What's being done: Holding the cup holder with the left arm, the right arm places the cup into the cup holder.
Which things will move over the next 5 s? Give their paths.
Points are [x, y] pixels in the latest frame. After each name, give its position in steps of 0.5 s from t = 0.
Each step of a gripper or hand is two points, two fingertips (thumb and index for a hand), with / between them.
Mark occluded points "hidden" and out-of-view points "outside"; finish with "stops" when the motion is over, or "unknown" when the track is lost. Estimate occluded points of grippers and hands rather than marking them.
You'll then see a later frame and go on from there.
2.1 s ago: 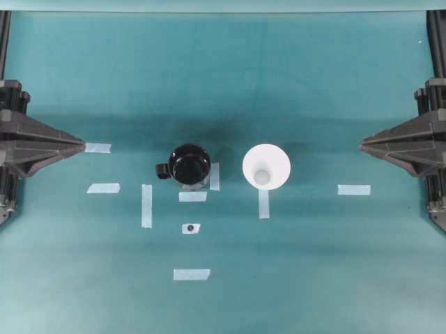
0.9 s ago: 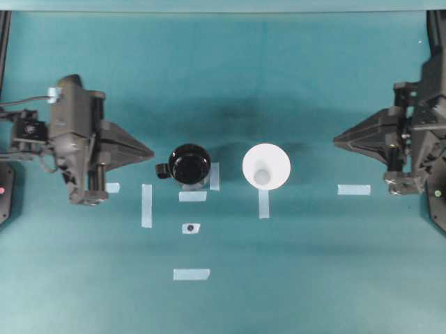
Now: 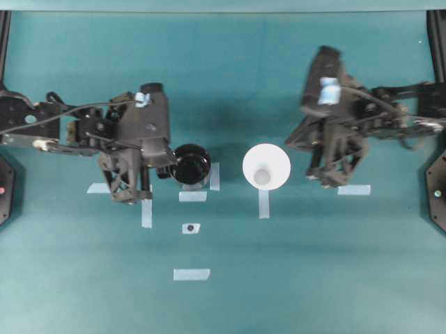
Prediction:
robot's left gripper: [178, 160]/[178, 162] [189, 154]/[189, 156] [190, 153]/[190, 154] [168, 151]/[168, 152] [162, 163]/[162, 165] [168, 167]/[168, 168] [165, 149]/[164, 192] [168, 150]/[169, 194] [174, 150]/[175, 192] stops
robot's right gripper: [289, 145]/[289, 144] [272, 150]/[272, 149] [269, 152]/[269, 151] [267, 147]/[268, 147] [269, 147]/[269, 147] [266, 145]/[267, 142] [266, 161]/[278, 120] [271, 163]/[282, 122] [271, 163]/[282, 122] [269, 165]/[280, 125] [265, 165]/[276, 126]

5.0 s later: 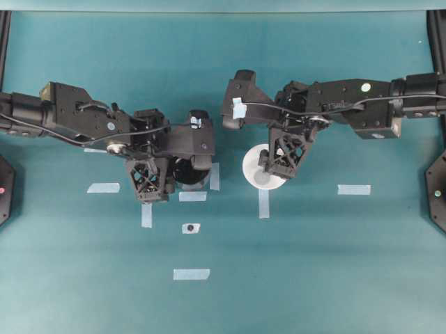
black cup holder with handle: [188, 167] [191, 164] [193, 163] [195, 161] [202, 158] [201, 165] [191, 174] [183, 179] stops
white paper cup: [266, 167] [266, 162] [266, 166] [268, 167] [267, 160] [270, 160] [256, 172] [234, 186] [226, 203] [232, 233] [255, 248]
robot's left gripper: [173, 150]/[175, 191] [174, 160]/[175, 180] [170, 167]/[171, 176] [172, 164]/[172, 174] [179, 161]/[180, 170] [178, 162]/[180, 172] [173, 175]/[174, 184] [167, 162]/[170, 204] [114, 136]/[112, 186] [50, 139]/[44, 184] [61, 156]/[57, 197]
robot's right gripper: [265, 165]/[276, 126] [265, 157]/[270, 140] [264, 155]/[264, 154] [270, 157]/[270, 155] [270, 148]/[271, 147] [274, 145]/[275, 144] [265, 160]/[270, 152] [258, 178]/[276, 147] [319, 196]/[330, 167] [364, 200]/[369, 169] [380, 199]/[379, 162]

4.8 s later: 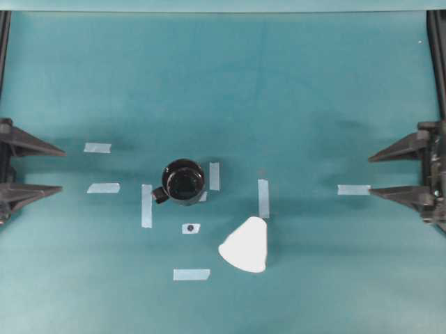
black cup holder with handle: [182, 182] [182, 182] [185, 179] [186, 172] [186, 167] hidden hidden hidden hidden hidden [190, 168]
white paper cup: [247, 246] [266, 249] [282, 247] hidden hidden hidden hidden hidden hidden hidden hidden
human hand with wristwatch: outside outside [171, 194]/[163, 175] [168, 184]/[164, 166] [167, 177]/[165, 158] [167, 177]/[166, 158] [168, 178]/[167, 160] [168, 178]/[167, 161] [168, 178]/[167, 161] [172, 179]/[164, 157] [179, 179]/[176, 137]
robot's right gripper: [373, 197]/[373, 161] [383, 197]/[381, 159] stops

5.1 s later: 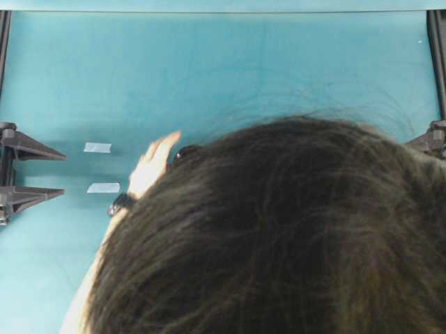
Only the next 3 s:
human hand with wristwatch: [180, 179]/[178, 134] [181, 181]/[182, 136] [182, 184]/[185, 138] [183, 186]/[189, 141] [185, 187]/[191, 142] stops

